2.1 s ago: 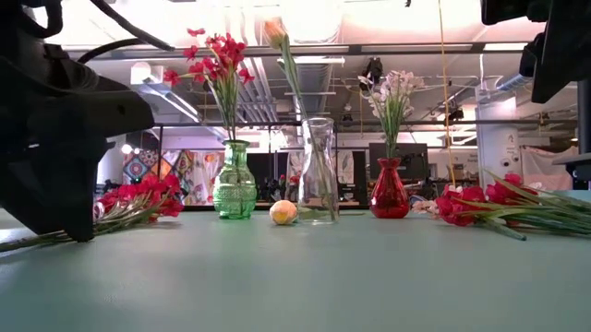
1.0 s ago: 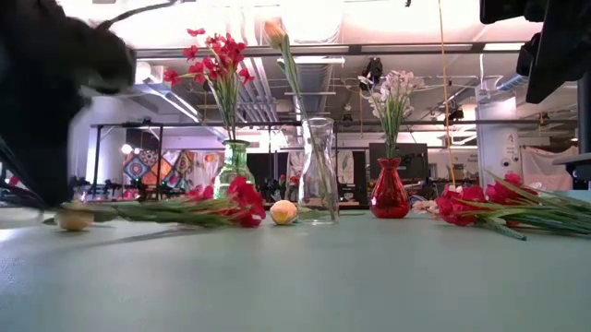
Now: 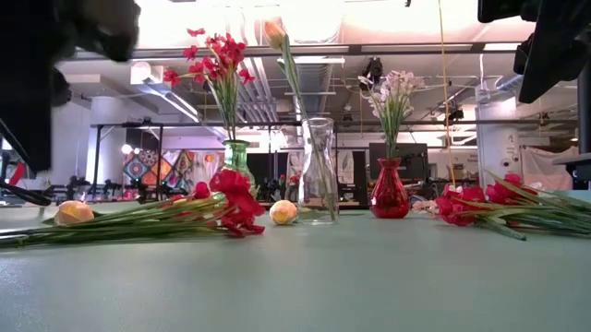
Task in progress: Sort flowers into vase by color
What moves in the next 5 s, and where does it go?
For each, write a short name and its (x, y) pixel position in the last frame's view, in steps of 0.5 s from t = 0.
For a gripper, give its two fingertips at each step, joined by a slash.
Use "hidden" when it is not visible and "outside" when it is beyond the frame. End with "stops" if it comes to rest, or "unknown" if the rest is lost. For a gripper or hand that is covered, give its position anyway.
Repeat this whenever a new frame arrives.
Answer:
red flower bunch: (157, 218) (158, 217) (158, 216) (180, 155) (215, 53) (234, 16) (240, 23) (241, 28) (242, 31) (244, 39) (245, 49)
robot's left gripper: (45, 170)/(44, 158) (73, 217)/(72, 227) (79, 240)/(79, 244) (105, 157)/(105, 157) outside outside outside (238, 2)/(238, 2) (241, 26)/(241, 26) (247, 36)/(247, 36) (250, 47)/(250, 47)
robot's right gripper: (533, 70)/(525, 99) (530, 67)/(525, 98) (528, 63)/(523, 96) (520, 61)/(511, 91) (479, 17)/(464, 57) (469, 7)/(456, 49) outside/(448, 41) outside/(444, 41) (432, 9)/(429, 48) stops

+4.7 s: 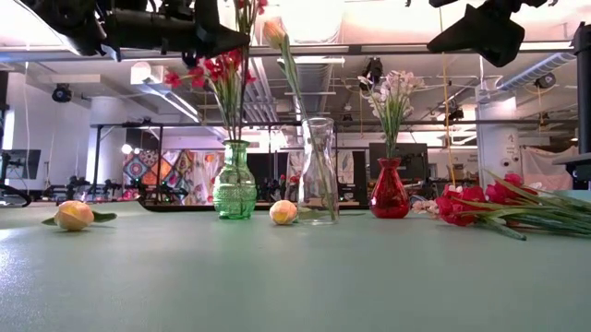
red flower bunch: (245, 44) (246, 53) (244, 61) (243, 71) (241, 82) stops
robot's left gripper: (248, 42)/(248, 42) (249, 49)/(249, 49) (246, 57)/(248, 55) (245, 68)/(251, 62) (240, 75)/(249, 65) (235, 71)/(244, 58) (226, 75)/(233, 60) (204, 85)/(207, 66) (186, 82)/(181, 52) (168, 72)/(156, 35) (182, 89)/(176, 52)
robot's right gripper: (431, 9)/(429, 48) (430, 8)/(430, 48) (430, 8)/(430, 48) (430, 8)/(430, 48) (430, 7)/(430, 48) (430, 7)/(430, 48) (425, 1)/(428, 43) (455, 35)/(470, 75) (519, 80)/(542, 114) (558, 104)/(580, 134) (526, 131)/(548, 149)

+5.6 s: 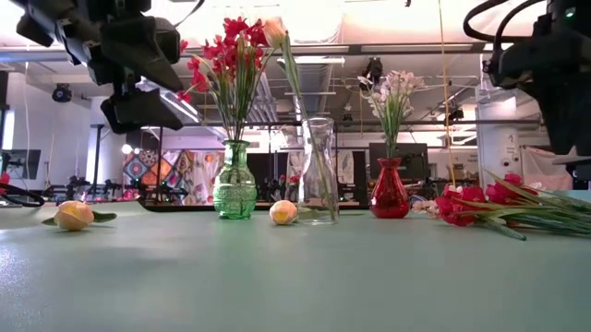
white flower bunch: (554, 210) (554, 210) (554, 210) (554, 210) (555, 210) (555, 182) (553, 115) (530, 49) (526, 44) (528, 56) (513, 33)
robot's left gripper: (179, 125)/(180, 92) (174, 132)/(172, 101) (175, 131)/(172, 102) (176, 131)/(172, 102) (191, 113)/(185, 81) (211, 79)/(201, 43) (228, 39)/outside outside outside (391, 52)/(390, 25) (416, 79)/(421, 62)
robot's right gripper: (564, 155)/(587, 156) (509, 163)/(532, 161) (545, 162)/(564, 160) (562, 187)/(581, 182) (587, 219)/outside (566, 215)/(567, 215) (543, 122)/(544, 122) (505, 41)/(505, 41) (567, 51)/(567, 52) (552, 41)/(552, 42) (541, 28)/(540, 30)

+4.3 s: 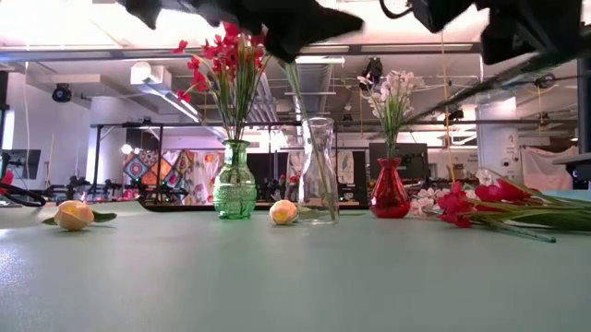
white flower bunch: (534, 65) (519, 42) (511, 35) (492, 25) hidden hidden (443, 4) (442, 7) hidden hidden hidden
robot's left gripper: (361, 24)/outside (418, 59)/(422, 34) (409, 89)/(413, 83) (410, 80)/(410, 79) (379, 32)/(379, 32) outside outside outside outside outside outside
robot's right gripper: (571, 58)/(570, 60) (541, 29)/(541, 30) (540, 29)/(540, 30) (484, 29)/(482, 45) outside outside outside outside outside outside outside

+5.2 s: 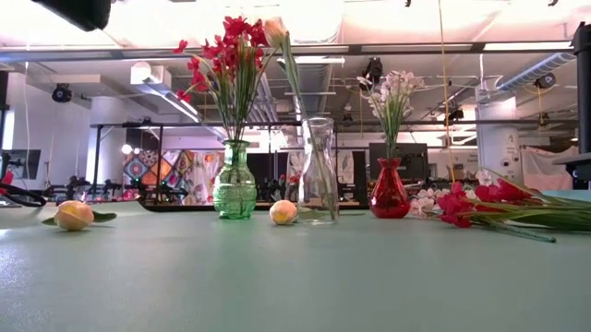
white flower bunch: hidden hidden hidden hidden hidden (397, 28) (391, 37) (391, 52) (388, 60) (383, 65) (378, 71)
robot's left gripper: outside outside outside outside outside outside (285, 5)/outside (243, 20)/outside (237, 20)/outside (234, 28)/outside (234, 33)/outside
robot's right gripper: outside outside outside outside outside outside (378, 43)/(380, 45) (383, 67)/(385, 68) (374, 87)/(376, 88) (373, 92)/(375, 92) (373, 94)/(377, 95)

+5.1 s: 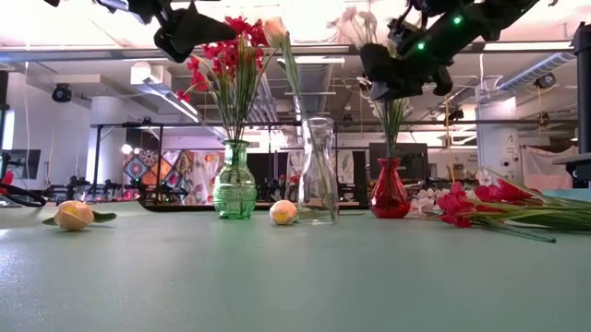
white flower bunch: (377, 72) (364, 99) (353, 106) (346, 110) stops
peach tulip: (78, 216) (78, 216) (78, 216) (77, 216) (77, 216) (85, 217) (93, 218) (100, 219) (107, 219) (117, 218) (173, 135)
robot's left gripper: (234, 33)/outside (215, 53)/(203, 21) (136, 139)/(113, 132) (121, 164)/(94, 165) (80, 204)/(44, 217) (71, 222)/(40, 235) (143, 168)/(115, 169) (121, 197)/(87, 204) (125, 217)/(92, 225) (112, 225)/(107, 226) (153, 166)/(153, 166)
robot's right gripper: (373, 97)/(380, 98) (374, 109)/(391, 112) (384, 103)/(403, 110) (385, 90)/(402, 99) (384, 87)/(401, 97) stops

